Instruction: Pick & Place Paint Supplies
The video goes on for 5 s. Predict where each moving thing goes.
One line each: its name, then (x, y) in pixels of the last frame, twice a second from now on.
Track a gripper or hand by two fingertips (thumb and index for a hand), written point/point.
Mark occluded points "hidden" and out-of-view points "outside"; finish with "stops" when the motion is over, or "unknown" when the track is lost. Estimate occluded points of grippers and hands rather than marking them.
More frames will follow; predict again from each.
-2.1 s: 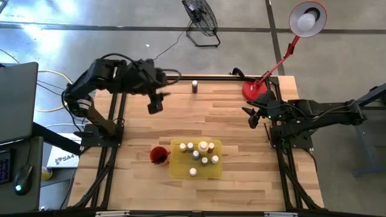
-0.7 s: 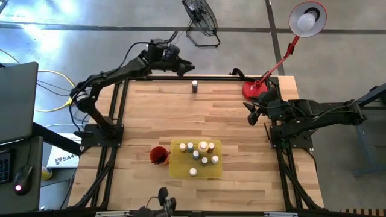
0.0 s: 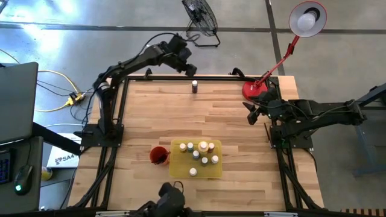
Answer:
robot's left gripper: (190, 69)/(195, 72) (191, 69)/(196, 72) (193, 64)/(198, 67) (192, 65)/(198, 67) (191, 75)/(197, 78) (192, 77)/(197, 80) (192, 77)/(197, 80) (191, 77)/(197, 80) (194, 81)/(200, 84) (193, 79)/(198, 83) (198, 84)/(200, 90)

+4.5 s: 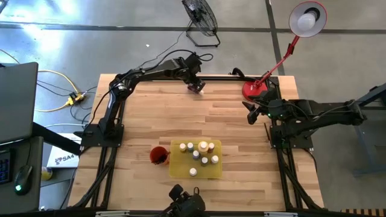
dark purple paint bottle with white cap: (195, 90) (196, 90) (197, 90) (197, 90) (197, 90) (197, 90) (196, 91) (194, 94) (192, 97) (190, 100) (188, 103)
human hand: outside outside (183, 201)/(182, 195) (181, 202)/(180, 196) (184, 199)/(182, 193) outside outside outside outside outside (165, 214)/(161, 208)
robot's left gripper: (193, 79)/(198, 83) (198, 85)/(200, 91) (200, 83)/(199, 90) (198, 87)/(198, 93) (202, 77)/(204, 83) (201, 79)/(201, 79) (197, 86)/(197, 86) (200, 86)/(200, 86) (195, 87)/(195, 87) (192, 86)/(192, 86) (193, 92)/(192, 94)

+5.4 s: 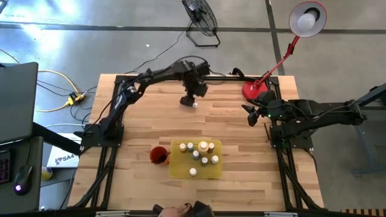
dark purple paint bottle with white cap: (189, 102) (190, 101) (189, 99) (189, 99) (189, 99) (195, 98) (200, 82) (196, 88) (189, 102) (182, 123) (178, 149)
robot's left gripper: (198, 96)/(194, 102) (196, 100)/(193, 106) (196, 100)/(194, 105) (196, 100)/(195, 104) (196, 99)/(195, 104) (202, 97)/(202, 100) (210, 81)/(211, 85) (205, 82)/(205, 86) (196, 97)/(196, 101) (188, 112)/(190, 117) (184, 143)/(186, 148)

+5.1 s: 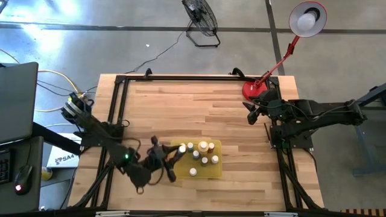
dark purple paint bottle with white cap: (178, 155) (177, 164) (179, 167) (181, 170) (183, 169) (185, 166) (187, 163) stops
red cup with paintbrushes: (159, 156) (159, 156) (159, 157) (160, 159) (158, 160) (154, 161) (150, 162) stops
robot's left gripper: (183, 146)/(186, 151) (181, 155)/(184, 159) (184, 161)/(187, 164) (185, 163)/(188, 167) (186, 165)/(189, 169) (189, 167)/(193, 174) (186, 157)/(192, 164) (178, 141)/(185, 149) (174, 141)/(180, 147) (185, 144)/(186, 145) (209, 145)/(209, 146)
robot's right gripper: (243, 102)/(248, 98) (243, 103)/(247, 99) (242, 105)/(246, 100) (242, 105)/(246, 100) (242, 105)/(246, 100) (241, 107)/(245, 102) (241, 107)/(245, 102) (241, 108)/(245, 102) (247, 113)/(250, 107) (245, 112)/(249, 107) (244, 111)/(248, 106)

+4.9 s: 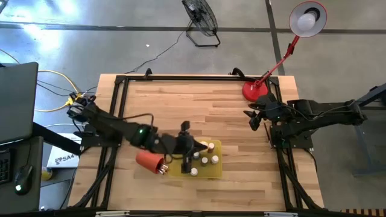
robot's left gripper: (208, 148)/(208, 149) (211, 129)/(211, 129) (196, 131)/(196, 131) (188, 137)/(188, 137) (188, 140)/(188, 140) (186, 146)/(186, 146) (172, 158)/(172, 158) (181, 161)/(181, 161) (180, 167)/(180, 167) (175, 163)/(175, 163) (158, 160)/(158, 160)

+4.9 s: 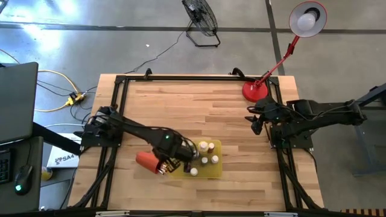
red cup with paintbrushes: (150, 162) (150, 162) (150, 162) (150, 162) (145, 163) (141, 165) stops
robot's left gripper: (161, 156)/(161, 156) (157, 164)/(157, 164) (156, 164)/(160, 168) (156, 161)/(160, 165) (149, 162)/(153, 166) (146, 167)/(150, 171) (150, 168)/(151, 170) (168, 166)/(168, 166) (156, 183)/(156, 183) (140, 195)/(140, 195) (134, 192)/(134, 192)

